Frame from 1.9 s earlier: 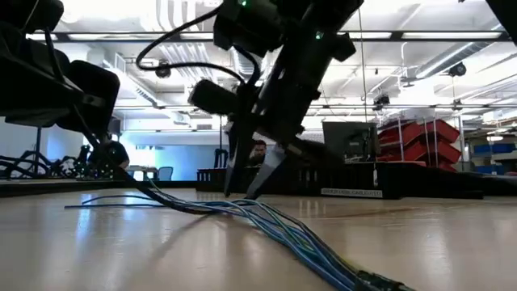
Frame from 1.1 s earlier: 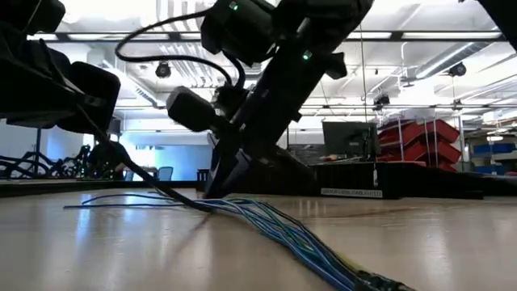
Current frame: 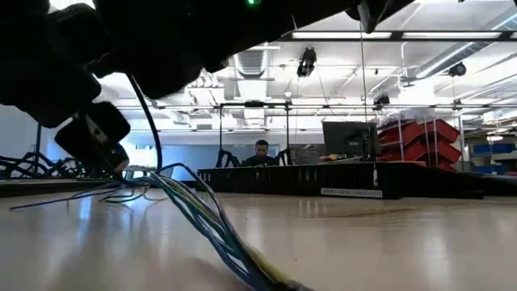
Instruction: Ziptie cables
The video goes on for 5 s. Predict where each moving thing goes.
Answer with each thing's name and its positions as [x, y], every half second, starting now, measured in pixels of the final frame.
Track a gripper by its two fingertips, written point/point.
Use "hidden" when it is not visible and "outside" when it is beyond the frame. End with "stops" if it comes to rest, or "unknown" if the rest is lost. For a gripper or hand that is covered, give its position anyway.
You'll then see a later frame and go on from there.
multicolored cable bundle: [198, 212] [200, 213] [200, 216] [200, 218] [200, 220] stops
left gripper: [81, 103]/[87, 99] [89, 99]/[95, 94] [83, 103]/[90, 98] [77, 107]/[84, 102] [71, 112]/[78, 107] [69, 109]/[76, 104] [71, 112]/[78, 107] [75, 111]/[82, 106] [79, 110]/[86, 105] stops
right gripper: [123, 69]/[130, 70] [115, 70]/[123, 71] [113, 69]/[120, 71] [111, 68]/[118, 70] [108, 68]/[115, 70] [103, 76]/[111, 78] [100, 76]/[107, 78] [102, 76]/[109, 78] [104, 76]/[111, 78] stops

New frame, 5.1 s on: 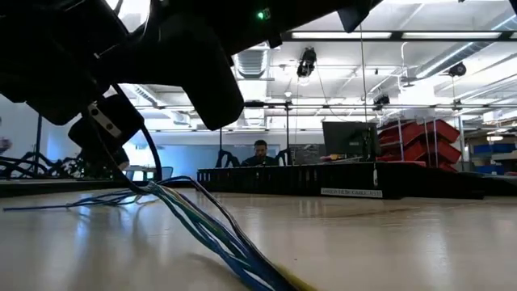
multicolored cable bundle: [203, 223] [204, 229] [205, 231] [205, 231] [209, 230] [213, 229] stops
black zip tie: [141, 184] [143, 198] [150, 203] [163, 203] [175, 202] [188, 207] [201, 216] [205, 225] [189, 230] [166, 238] [167, 239]
left gripper: [82, 111]/[90, 106] [73, 116]/[81, 111] [79, 118]/[86, 113] [92, 121]/[99, 116] [114, 129]/[122, 124] [118, 125]/[133, 123] [109, 112]/[134, 114] [84, 114]/[125, 116] [48, 151]/[98, 155] [27, 209]/[91, 203] [23, 240]/[106, 206]
right gripper: [107, 78]/[114, 79] [116, 82]/[123, 83] [132, 79]/[140, 81] [150, 81]/[158, 83] [160, 88]/[168, 90] [161, 90]/[169, 92] [161, 89]/[169, 91] [164, 94]/[172, 95] [210, 134]/[217, 135] [275, 185]/[282, 186] [282, 183]/[289, 184]

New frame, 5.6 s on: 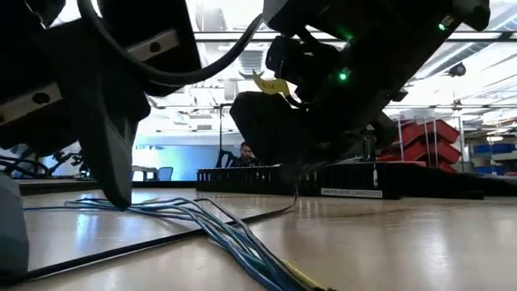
multicolored cable bundle: [215, 230] [216, 230] [224, 228] [225, 228] [225, 229] [217, 230] stops
black zip tie: [168, 240] [168, 239] [176, 237] [186, 235] [200, 234] [190, 242] [183, 234] [183, 234] [178, 232] [176, 228] [163, 230]
left gripper: [18, 276]/[124, 209] [33, 267]/[111, 210] [34, 265]/[108, 215] [32, 264]/[104, 222] [24, 264]/[96, 226] [0, 265]/[67, 235] [0, 268]/[50, 233] [0, 267]/[51, 230] [0, 264]/[55, 226] [0, 260]/[53, 232] [0, 262]/[51, 231]
right gripper: [291, 181]/[298, 182] [291, 182]/[298, 183] [300, 170]/[308, 171] [296, 148]/[304, 148] [296, 121]/[304, 121] [304, 155]/[312, 155] [289, 147]/[296, 148] [301, 159]/[308, 160] [291, 154]/[298, 155] [295, 149]/[302, 150] [275, 162]/[282, 162]

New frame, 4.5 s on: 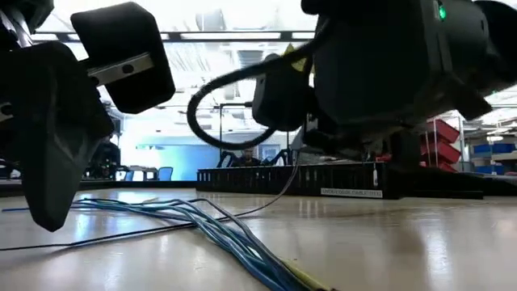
black zip tie: [176, 228] [163, 230] [164, 231] [164, 232] [165, 232] [165, 231] [165, 230] [165, 229] [165, 229] [166, 230] [170, 233]
left gripper: [0, 260]/[53, 232] [0, 262]/[51, 231] [0, 265]/[48, 231] [0, 269]/[44, 231] [0, 265]/[47, 231] [0, 257]/[54, 230] [2, 250]/[61, 229] [10, 255]/[70, 233] [19, 260]/[79, 237] [27, 266]/[89, 240] [34, 271]/[98, 238]
right gripper: [295, 149]/[302, 150] [275, 162]/[282, 162] [280, 167]/[287, 168] [285, 172]/[293, 173] [288, 176]/[295, 177] [289, 178]/[296, 179] [290, 180]/[296, 181] [289, 181]/[296, 182] [289, 182]/[295, 182] [288, 183]/[295, 184] [287, 185]/[294, 186]

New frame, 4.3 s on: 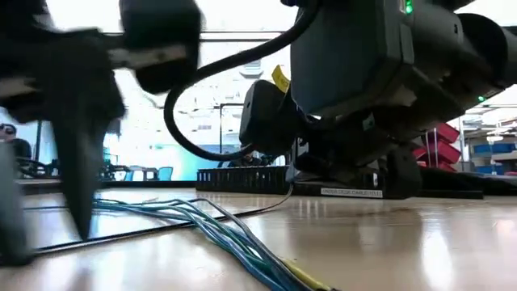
multicolored cable bundle: [215, 230] [215, 230] [215, 230] [215, 230] [216, 230] [224, 221] [224, 224] [222, 218] [219, 210] [217, 212] [216, 215]
black zip tie: [165, 229] [169, 232] [172, 235] [176, 238] [206, 234] [197, 201] [200, 205] [185, 194] [153, 173] [145, 176] [142, 183]
left gripper: [24, 264]/[85, 240] [31, 269]/[95, 239] [38, 275]/[104, 237] [45, 280]/[114, 236] [133, 269]/[160, 254] [111, 157]/[124, 152] [127, 152]/[136, 148] [126, 123]/[135, 119] [86, 129]/[95, 125] [74, 127]/[83, 124] [71, 124]/[80, 121]
right gripper: [288, 182]/[295, 183] [287, 184]/[294, 185] [286, 187]/[293, 188] [285, 189]/[292, 190] [281, 189]/[289, 190] [285, 145]/[294, 146] [259, 121]/[268, 122] [202, 102]/[211, 103] [161, 57]/[170, 57] [159, 58]/[168, 58] [153, 61]/[162, 60]

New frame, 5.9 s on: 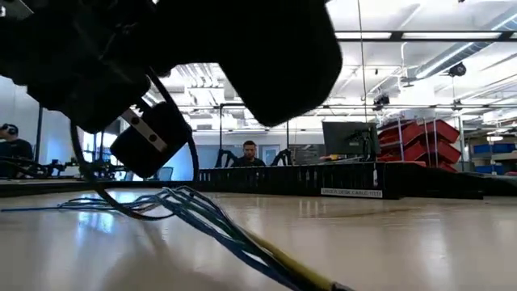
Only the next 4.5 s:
multicolored cable bundle: [213, 223] [207, 226] [207, 226] [216, 223] [225, 219] [224, 211] [203, 200] [187, 198] [187, 205] [184, 205]
black zip tie: [139, 198] [137, 203] [141, 200] [155, 185] [168, 171] [169, 155] [157, 145] [156, 150] [157, 164] [157, 165]
left gripper: [69, 117]/[79, 114] [72, 110]/[82, 106] [84, 104]/[93, 101] [108, 103]/[117, 100] [132, 101]/[141, 98] [144, 100]/[152, 96] [138, 100]/[145, 96] [136, 110]/[143, 107] [137, 128]/[143, 125] [136, 131]/[142, 128]
right gripper: [142, 66]/[151, 65] [147, 79]/[157, 79] [156, 92]/[165, 92] [169, 102]/[178, 102] [183, 113]/[190, 113] [184, 115]/[191, 115] [171, 108]/[178, 108] [169, 116]/[176, 116] [171, 135]/[178, 135] [171, 137]/[179, 137]

